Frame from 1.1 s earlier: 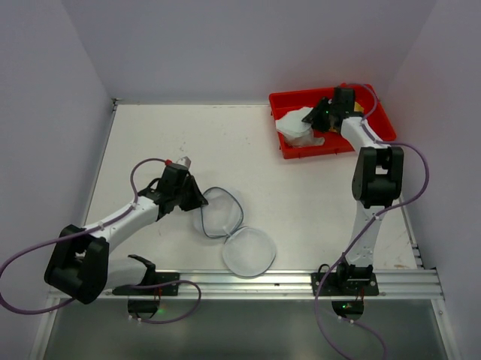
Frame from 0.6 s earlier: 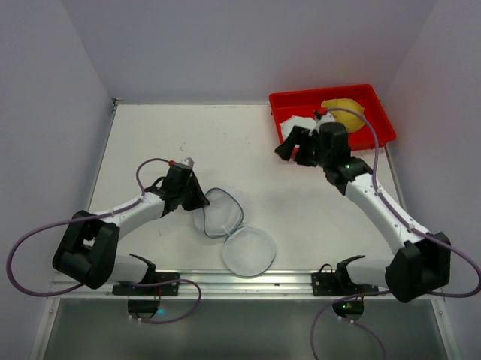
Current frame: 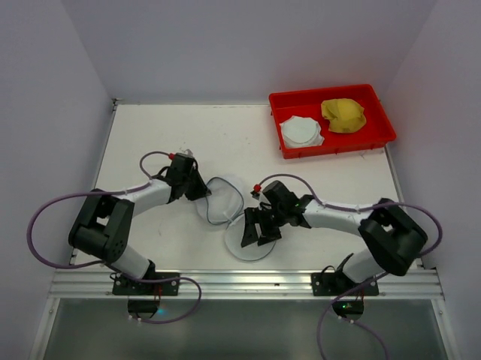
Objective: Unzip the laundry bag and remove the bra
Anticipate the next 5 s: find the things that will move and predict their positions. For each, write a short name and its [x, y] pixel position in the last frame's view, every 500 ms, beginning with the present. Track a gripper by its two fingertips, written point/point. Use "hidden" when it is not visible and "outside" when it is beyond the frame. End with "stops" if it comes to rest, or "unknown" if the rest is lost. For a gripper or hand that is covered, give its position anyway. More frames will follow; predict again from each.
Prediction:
white mesh laundry bag: [235, 219] [238, 209] [240, 209] [241, 209] [237, 203] [226, 194] [215, 197] [214, 196] [215, 197] [213, 196] [216, 200]
robot's left gripper: [210, 193]/[210, 193] [206, 213]/[207, 212] [208, 211]/[210, 210] [208, 210]/[210, 209] [210, 206]/[211, 205] [216, 203]/[217, 202] [201, 206]/[210, 200] [186, 189]/[193, 183] [188, 208]/[188, 208] [202, 205]/[202, 205] [205, 207]/[205, 207]
robot's right gripper: [242, 245]/[257, 244] [248, 189]/[264, 190] [277, 204]/[293, 207] [280, 216]/[285, 217] [287, 197]/[287, 197] [248, 179]/[248, 179] [243, 182]/[243, 182] [248, 183]/[248, 183] [251, 182]/[251, 182] [227, 175]/[228, 175] [201, 196]/[201, 196]

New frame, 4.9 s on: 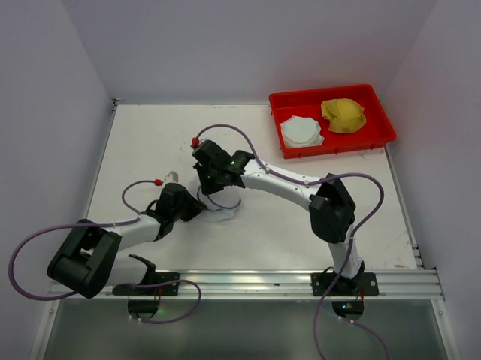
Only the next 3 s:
white mesh laundry bag: [216, 200] [220, 203] [221, 204] [225, 199] stops
robot's left gripper: [205, 207]/[205, 207] [204, 210]/[204, 210] [198, 214]/[198, 213] [178, 186]/[192, 178] [154, 173]/[179, 163] [107, 167]/[139, 158] [88, 177]/[119, 167]
robot's right gripper: [204, 192]/[204, 191] [196, 206]/[201, 206] [198, 209]/[204, 209] [197, 195]/[214, 190] [295, 143]/[321, 147] [366, 169]/[397, 175] [374, 185]/[406, 188]

